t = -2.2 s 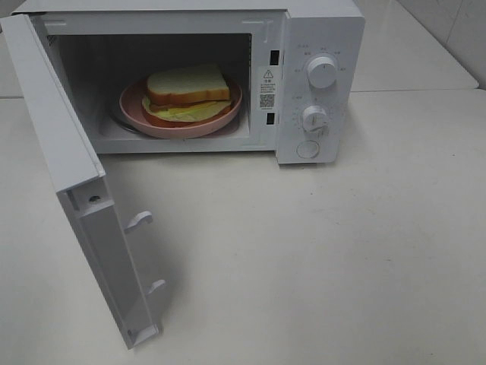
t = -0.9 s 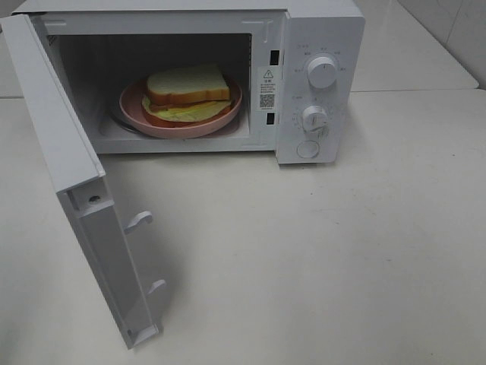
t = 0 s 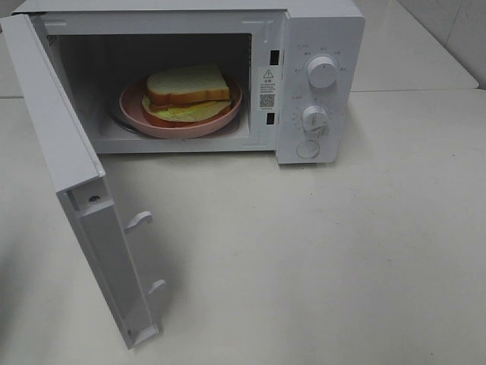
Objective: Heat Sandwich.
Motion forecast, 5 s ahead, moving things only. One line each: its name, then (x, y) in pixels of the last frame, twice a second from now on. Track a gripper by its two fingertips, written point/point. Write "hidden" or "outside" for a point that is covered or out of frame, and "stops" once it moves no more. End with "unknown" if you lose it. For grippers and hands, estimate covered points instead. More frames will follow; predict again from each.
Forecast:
microwave door: (71, 164) (71, 164) (95, 153) (118, 143) (141, 128) (154, 105) (155, 96) (155, 96) (155, 94) stops
left gripper: outside outside outside outside (84, 112)/(89, 117) (106, 94)/(111, 99) (141, 86)/(146, 90) (182, 83)/(187, 86) (211, 76)/(216, 79) (229, 77)/(235, 79) (237, 76)/(242, 78)

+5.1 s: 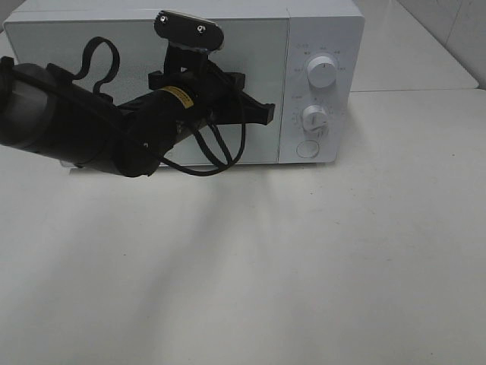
left gripper: (238, 76)/(243, 78) (227, 81)/(232, 84) (234, 92)/(240, 95) (258, 133)/(264, 137) (203, 163)/(204, 171) (144, 191)/(139, 203) outside outside outside outside outside

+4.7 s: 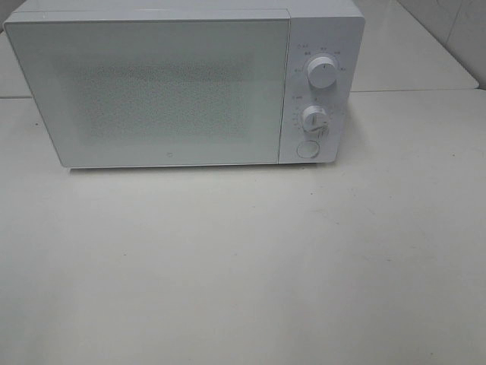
right gripper: outside outside outside outside outside outside outside outside (451, 100)/(459, 89) (406, 105)/(426, 99) (362, 111)/(393, 109)

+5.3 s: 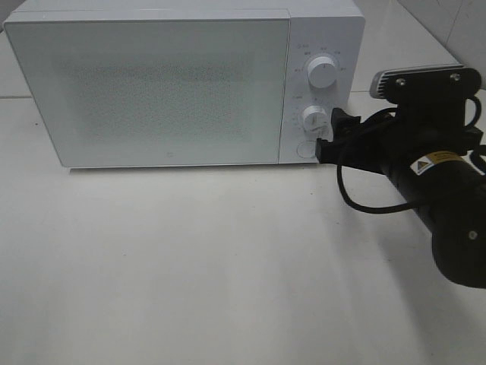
right gripper: (335, 114)/(374, 116) (306, 117)/(350, 117) (287, 118)/(336, 118) (286, 117)/(335, 117) (286, 118)/(334, 118) (292, 118)/(331, 118) (301, 116)/(326, 118) (302, 116)/(326, 118) (303, 114)/(325, 121) (306, 110)/(323, 125) (312, 108)/(318, 128)

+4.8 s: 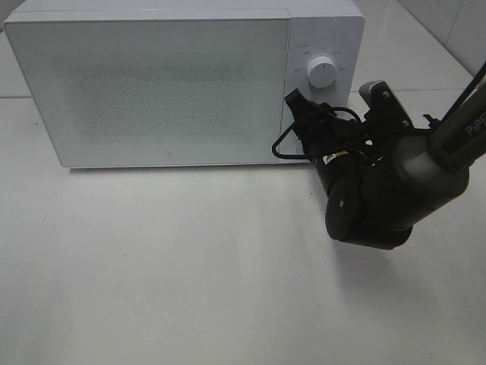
right gripper: (310, 109)/(320, 127) (316, 108)/(314, 129) (320, 107)/(310, 129) (320, 107)/(310, 129) (317, 105)/(306, 139) (313, 100)/(298, 161) (310, 99)/(301, 171) (306, 115)/(315, 171) (283, 168)/(305, 162) (317, 215)/(328, 197) (377, 237)/(387, 226)

